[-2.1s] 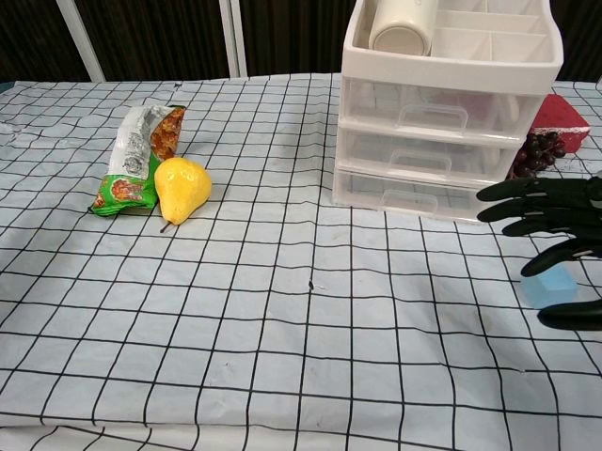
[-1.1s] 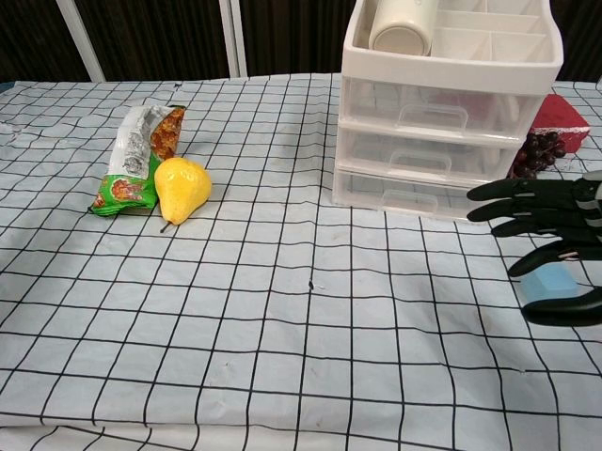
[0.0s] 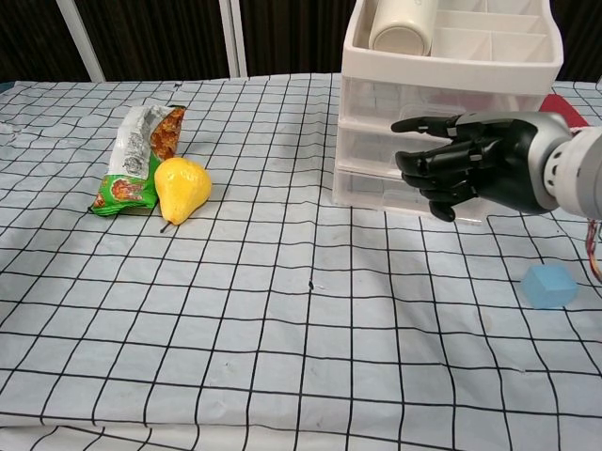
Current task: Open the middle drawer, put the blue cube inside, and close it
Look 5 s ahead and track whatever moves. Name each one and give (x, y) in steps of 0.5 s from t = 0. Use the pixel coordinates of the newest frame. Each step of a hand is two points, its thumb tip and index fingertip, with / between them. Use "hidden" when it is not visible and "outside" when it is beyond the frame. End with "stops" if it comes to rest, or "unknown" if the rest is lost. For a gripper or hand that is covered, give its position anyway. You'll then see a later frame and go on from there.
clear plastic drawer: (439, 96) (439, 96) (439, 96) (439, 96) (438, 94) (435, 95) (432, 106) (432, 112) (432, 112) (432, 112) (431, 119)
black robot hand: (397, 156)/(392, 127) (392, 144)/(390, 123) (401, 133)/(397, 117) (406, 136)/(404, 122) (402, 129)/(401, 117) (399, 124)/(394, 114) (402, 144)/(387, 134) (402, 166)/(393, 144) (430, 151)/(426, 117) (474, 128)/(463, 90) (495, 147)/(466, 129)

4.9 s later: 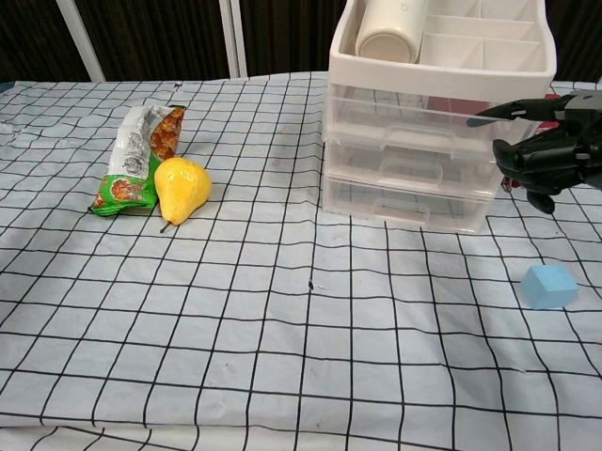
blue cube: (548, 286) (548, 286) (548, 286) (548, 286) (548, 286) (548, 286) (548, 286) (549, 288) (567, 266) hidden (537, 73)
clear plastic drawer: (432, 114) (427, 142) stops
black robot hand: (495, 143)/(468, 122) (498, 163)/(462, 158) (517, 181)/(505, 119) outside outside (576, 318)/(559, 257) (559, 302)/(547, 261) (552, 297)/(545, 266) (576, 274)/(567, 241) outside (553, 79)/(546, 35)

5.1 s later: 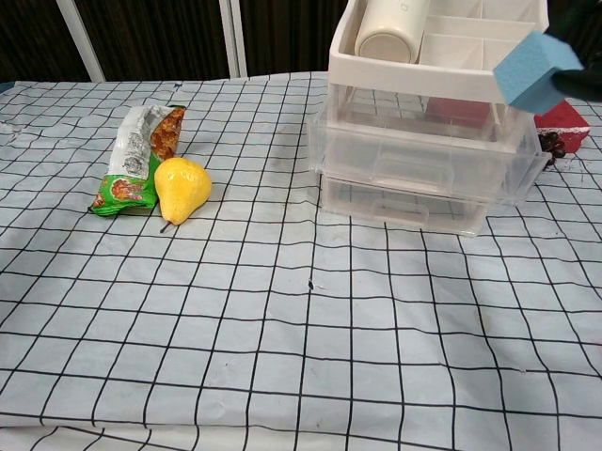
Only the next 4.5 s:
blue cube: (537, 73) (479, 99) (476, 153) (491, 163) (491, 163) (491, 163) (492, 146) (493, 123) hidden (492, 118)
clear plastic drawer: (428, 140) (428, 140) (428, 140) (428, 140) (428, 140) (428, 140) (430, 129) (434, 107) (436, 101) (436, 102)
black robot hand: (553, 79)/(546, 35) (485, 103)/(485, 70) (513, 110)/(522, 64) (542, 174)/(565, 153) (469, 256)/(493, 251) (360, 236)/(387, 240) (339, 184)/(360, 187) (369, 147)/(386, 151) (407, 151)/(424, 153) (451, 171)/(472, 171)

